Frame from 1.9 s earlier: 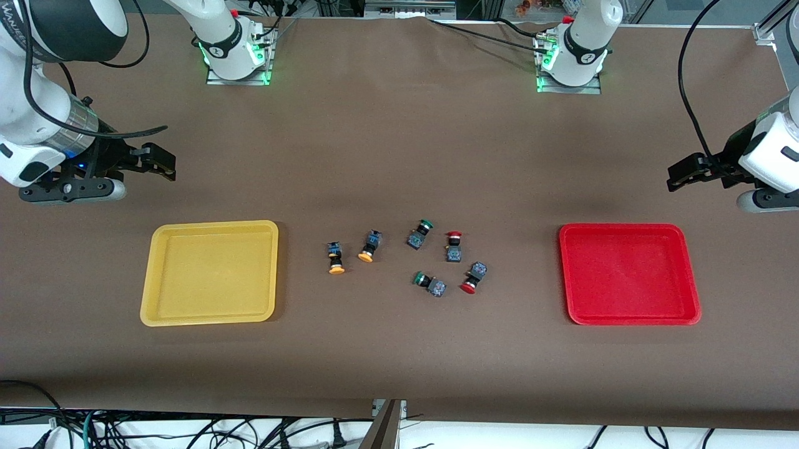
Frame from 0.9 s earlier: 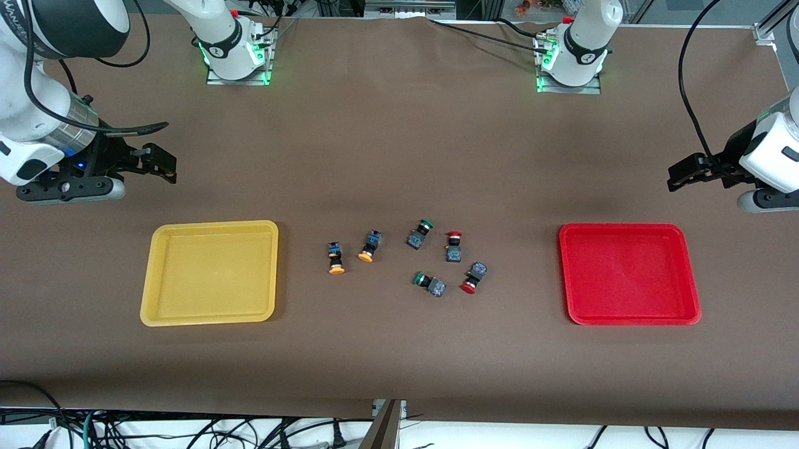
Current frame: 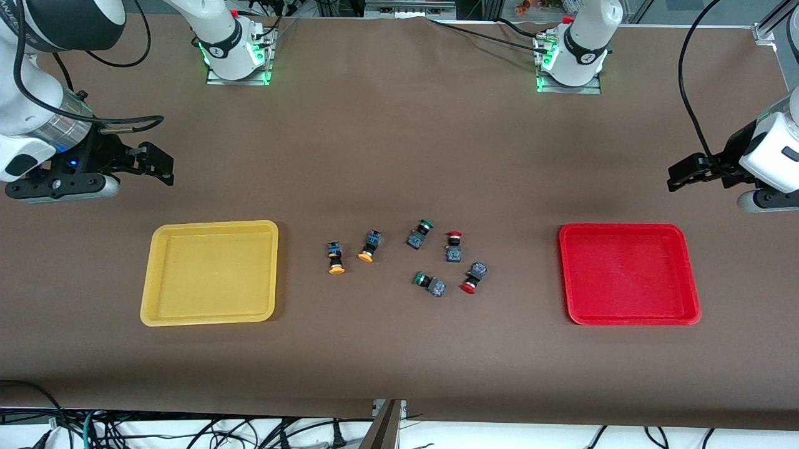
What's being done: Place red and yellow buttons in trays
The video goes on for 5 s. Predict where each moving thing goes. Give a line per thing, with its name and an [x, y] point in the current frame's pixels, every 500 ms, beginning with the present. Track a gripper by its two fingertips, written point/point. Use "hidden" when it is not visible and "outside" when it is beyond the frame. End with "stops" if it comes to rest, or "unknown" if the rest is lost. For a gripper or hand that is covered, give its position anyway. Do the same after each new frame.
yellow push button: [335, 258] [335, 258] [335, 258] [335, 258] [335, 258] [335, 258] [335, 258] [335, 258] [287, 262] [232, 267] [225, 272]
robot's left gripper: [670, 186]/[720, 183] [670, 186]/[720, 183] [670, 186]/[720, 183] [670, 186]/[720, 183] [671, 186]/[721, 183] [671, 186]/[721, 183] [670, 186]/[720, 183] [650, 190]/[700, 189] [564, 217]/[608, 223] [508, 252]/[544, 263] [484, 261]/[516, 277]
robot's right gripper: [121, 186]/[170, 181] [133, 192]/[179, 186] [149, 206]/[194, 201] [204, 222]/[244, 216] [264, 235]/[300, 227] [301, 247]/[333, 241] [314, 249]/[345, 243] [323, 251]/[342, 248] [310, 257]/[322, 255] [222, 271]/[234, 266] [209, 273]/[229, 266]

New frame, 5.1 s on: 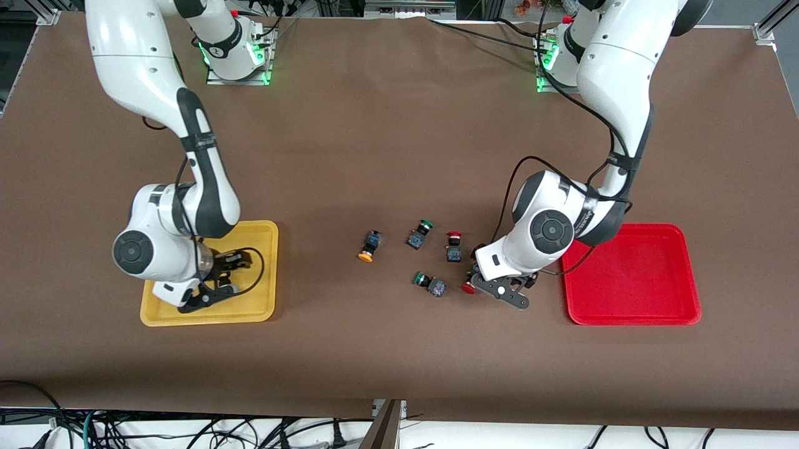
yellow push button: [370, 246] [370, 246] [370, 246] [370, 246] [309, 256] [256, 264] [253, 259] stops
red push button: [473, 278] [473, 278] hidden hidden hidden [504, 299] [575, 302] [650, 289] [662, 274] [664, 266] [661, 264]
robot's left gripper: [479, 263]/[511, 280] [471, 268]/[500, 285] [468, 268]/[497, 286] [467, 267]/[493, 284] [472, 274]/[484, 283] [499, 293]/[512, 300] [573, 298]/[588, 305] [640, 286]/[655, 292] [660, 269]/[673, 273] [650, 260]/[663, 263] [649, 258]/[662, 261]
robot's right gripper: [219, 274]/[245, 264] [302, 253]/[330, 250] [353, 246]/[379, 249] [369, 241]/[387, 244] [336, 249]/[347, 250] [250, 258]/[262, 255] [246, 256]/[257, 254] [248, 257]/[264, 255] [248, 257]/[266, 253] [182, 217]/[218, 209] [139, 184]/[185, 173]

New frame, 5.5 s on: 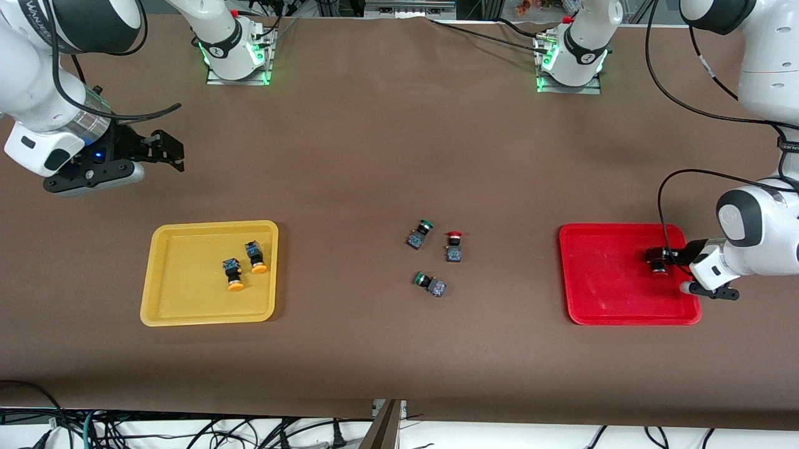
red push button: [453, 247] [453, 247] [453, 247] [453, 247] [453, 247] hidden hidden hidden hidden [571, 286] [611, 280]
robot's left gripper: [646, 257]/[665, 261] [629, 265]/[658, 272] [563, 270]/[597, 277] [496, 259]/[530, 260] [450, 249]/[484, 249] [437, 250]/[470, 252] [438, 250]/[469, 252] [445, 252]/[459, 253] [477, 274]/[491, 273] [567, 292]/[582, 291] [603, 283]/[618, 283]
robot's right gripper: [134, 179]/[180, 168] [122, 181]/[170, 171] [107, 180]/[156, 171] [95, 178]/[147, 169] [104, 184]/[153, 175] stops

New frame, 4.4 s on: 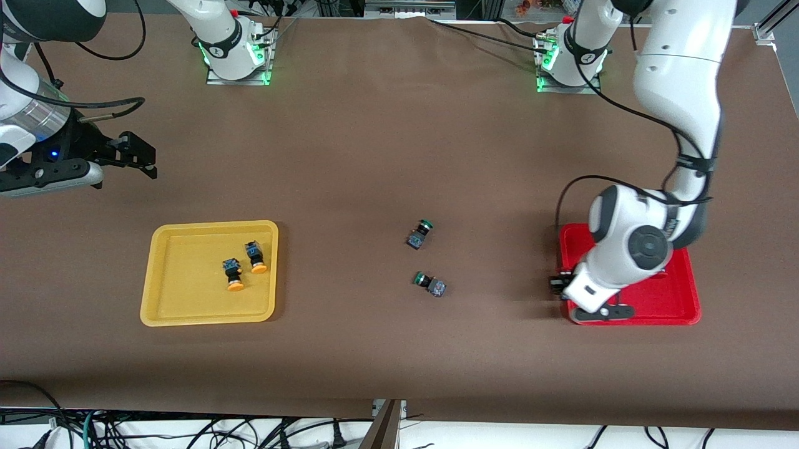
red push button: [563, 287] [611, 282] [610, 272] stops
robot's left gripper: [555, 290]/[570, 289] [602, 285]/[616, 285] [599, 277]/[613, 277] [596, 273]/[610, 273] [590, 276]/[624, 278] [600, 270]/[638, 274] [638, 247]/[684, 251] [671, 193]/[723, 197] [660, 158]/[710, 158] [660, 159]/[710, 158] [662, 164]/[711, 163]

